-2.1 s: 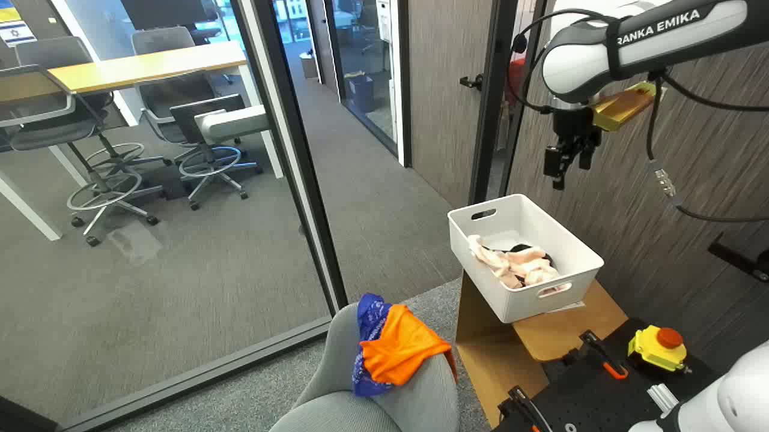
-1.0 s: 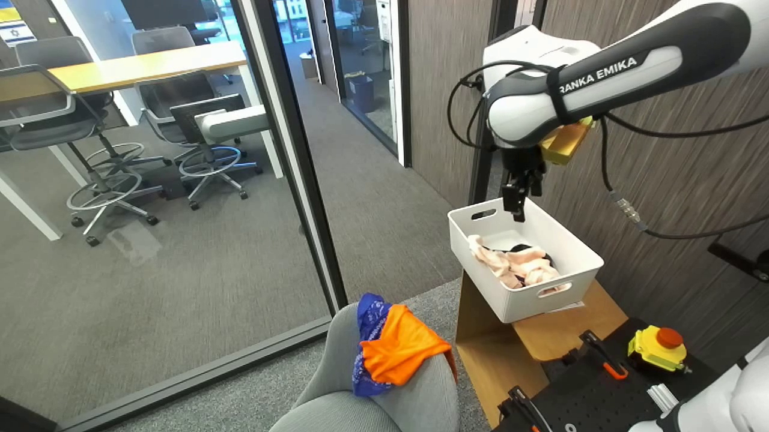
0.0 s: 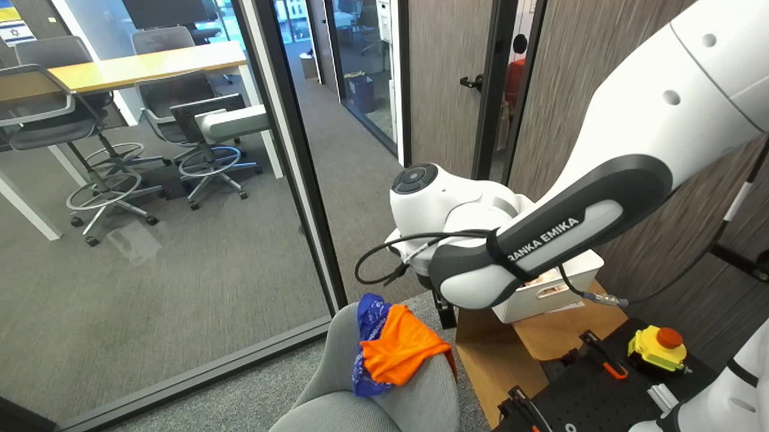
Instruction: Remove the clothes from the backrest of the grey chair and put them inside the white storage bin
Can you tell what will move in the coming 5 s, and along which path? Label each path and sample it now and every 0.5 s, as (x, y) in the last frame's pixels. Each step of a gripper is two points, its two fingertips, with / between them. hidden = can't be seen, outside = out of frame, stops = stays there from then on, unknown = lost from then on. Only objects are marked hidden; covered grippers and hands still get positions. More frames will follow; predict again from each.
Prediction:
gripper: (441, 287)/(449, 323) (416, 317)/(436, 351) (411, 336)/(432, 370) (406, 332)/(426, 367) (407, 333)/(425, 367) (406, 334)/(424, 368) (405, 331)/(423, 364) (405, 330)/(423, 364) (405, 331)/(423, 364) (406, 335)/(416, 354) (409, 341)/(411, 345)

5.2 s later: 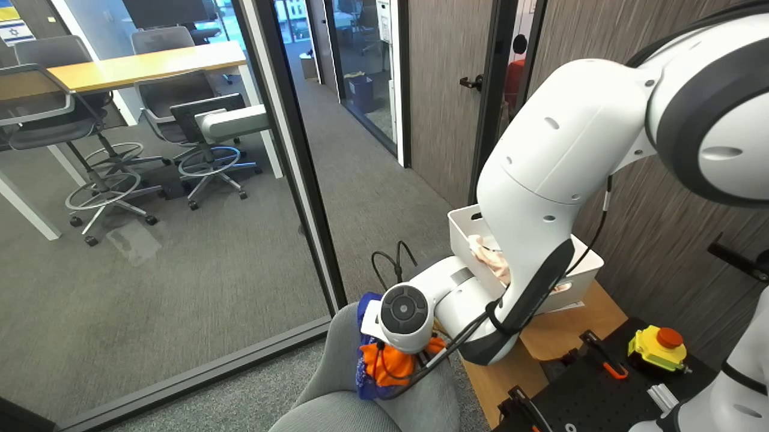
orange cloth: (402, 348) (410, 348) (434, 326) (473, 262) (520, 203) (553, 218) (546, 241) (544, 247) stops
blue patterned cloth: (379, 347) (385, 350) (414, 339) (455, 292) (495, 239) (519, 235) (517, 249) stops
gripper: (409, 340)/(412, 345) (412, 332)/(414, 337) (438, 287)/(441, 291) (470, 219)/(473, 223) (534, 159)/(535, 163) (558, 175)/(557, 179) (549, 215)/(547, 218) (544, 231)/(542, 234) (544, 242)/(534, 255) (560, 224)/(539, 242) (580, 212)/(557, 230)

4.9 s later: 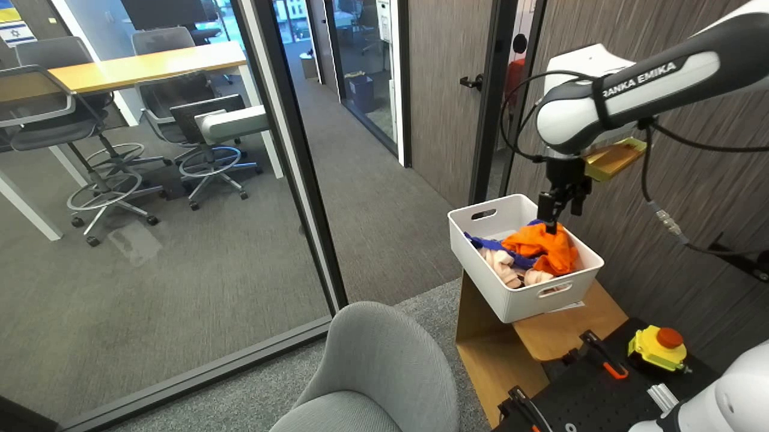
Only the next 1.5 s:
gripper: (576, 214)/(553, 232) (599, 214)/(571, 231) (618, 232)/(585, 246) (619, 235)/(585, 249)

